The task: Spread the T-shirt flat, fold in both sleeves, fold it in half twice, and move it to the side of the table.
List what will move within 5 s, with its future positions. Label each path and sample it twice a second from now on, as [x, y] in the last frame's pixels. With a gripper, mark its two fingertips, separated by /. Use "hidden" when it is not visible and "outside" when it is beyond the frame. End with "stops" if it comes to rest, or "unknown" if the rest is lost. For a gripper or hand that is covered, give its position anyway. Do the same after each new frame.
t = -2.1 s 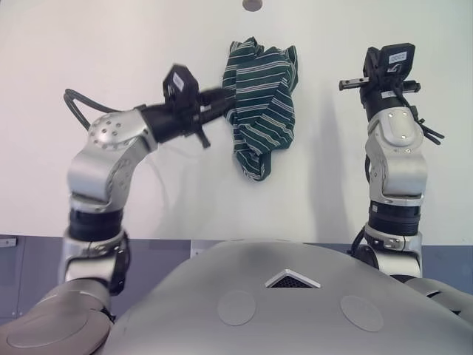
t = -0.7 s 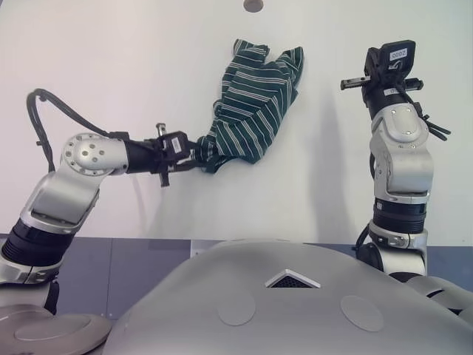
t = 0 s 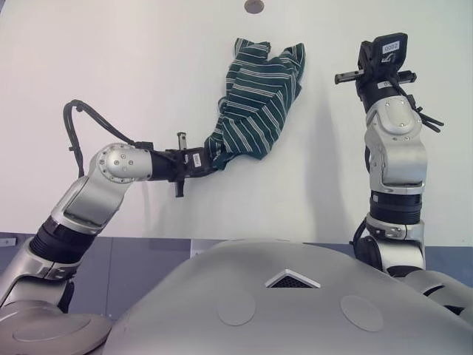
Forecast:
green striped T-shirt: [256, 104] [267, 70] [264, 50] [253, 75] [256, 64] [270, 17] [260, 17] [247, 70] [242, 125] stops
left gripper: [220, 162]/[220, 166] [212, 76]/[212, 80] outside [195, 83]/[195, 91] [205, 85]/[205, 93] outside outside [161, 80]/[160, 88] [176, 141]/[174, 155] [160, 145]/[159, 149] [156, 148]/[155, 151]
right gripper: [364, 42]/[368, 42] [368, 21]/[372, 21] outside [282, 89]/[287, 67] [271, 75]/[271, 72] outside outside [304, 95]/[303, 87] [308, 169]/[307, 155] [321, 143]/[321, 139] [327, 119]/[327, 115]

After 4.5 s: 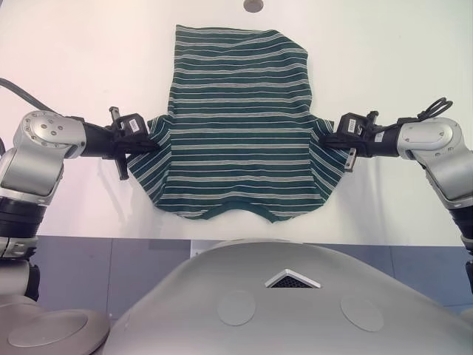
green striped T-shirt: [239, 129] [241, 128] [243, 127] [249, 126] [248, 126] [244, 125] [239, 123] [239, 123] [240, 124] [239, 111] [250, 70]
left gripper: [160, 145]/[159, 149] [156, 148]/[155, 151] [152, 151]/[152, 154] [207, 173]/[207, 177] [203, 142]/[204, 148] [201, 113]/[204, 121] [179, 132]/[180, 144] [155, 176]/[152, 196] [186, 189]/[183, 206] [201, 130]/[201, 135] [191, 32]/[192, 37]
right gripper: [321, 143]/[321, 139] [327, 119]/[327, 115] [332, 94]/[334, 90] [324, 98]/[329, 92] [348, 146]/[353, 141] [314, 161]/[315, 157] [288, 171]/[289, 161] [307, 192]/[308, 176] [295, 188]/[295, 181] [307, 123]/[307, 118] [324, 24]/[326, 18]

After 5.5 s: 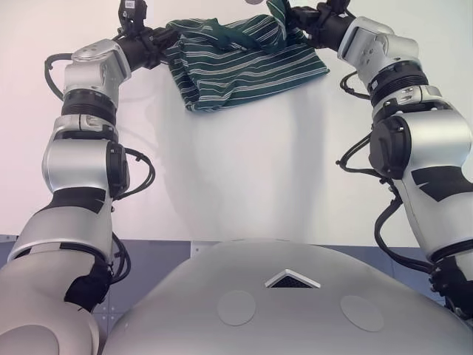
green striped T-shirt: [244, 61] [240, 66] [236, 71] [231, 75] [233, 85] [243, 95] [249, 99] [249, 98] [248, 87] [248, 69] [248, 55]
left gripper: [179, 33]/[180, 37] [194, 36]/[195, 41] [210, 40]/[210, 45] [225, 44]/[225, 49] [223, 97]/[223, 102] [199, 115]/[199, 122] [196, 129]/[196, 139] [214, 150]/[213, 158] [215, 118]/[215, 123] [205, 53]/[207, 57] [204, 22]/[206, 26]
right gripper: [286, 16]/[287, 12] [274, 43]/[275, 39] [262, 71]/[264, 67] [251, 98]/[252, 94] [267, 109]/[268, 105] [288, 111]/[292, 102] [293, 134]/[296, 121] [284, 146]/[286, 136] [273, 117]/[275, 110] [260, 74]/[262, 68] [264, 32]/[266, 28]

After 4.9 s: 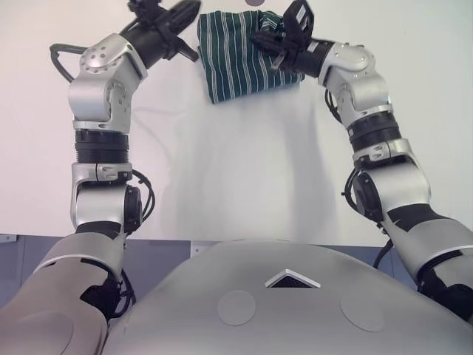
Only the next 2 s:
green striped T-shirt: [248, 55] [248, 56] [287, 67] [439, 98] [434, 110]
left gripper: [198, 1]/[200, 4] [218, 72]/[219, 76] [193, 19]/[195, 22] [174, 29]/[178, 30] [156, 25]/[161, 24]
right gripper: [249, 39]/[251, 35] [296, 23]/[300, 19] [284, 82]/[286, 78] [422, 99]/[426, 96] [417, 42]/[422, 41]

